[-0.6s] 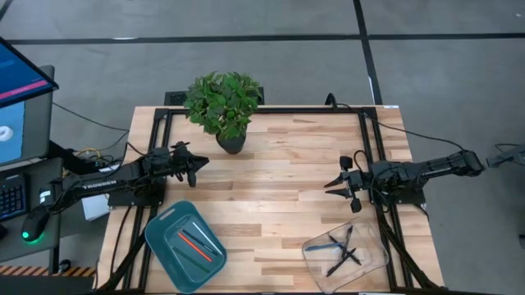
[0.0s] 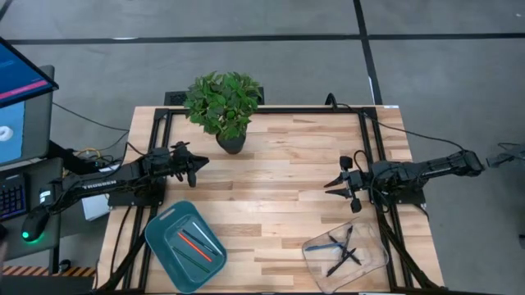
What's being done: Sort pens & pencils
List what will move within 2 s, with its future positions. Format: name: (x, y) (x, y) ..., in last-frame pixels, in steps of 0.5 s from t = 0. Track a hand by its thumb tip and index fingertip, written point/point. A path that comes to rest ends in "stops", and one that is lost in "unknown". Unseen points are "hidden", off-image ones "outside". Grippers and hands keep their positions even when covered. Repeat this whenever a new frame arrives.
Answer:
human hand: outside (0, 242)/(2, 225) (2, 232)/(15, 216) (9, 234)/(28, 215) (10, 234)/(29, 214)

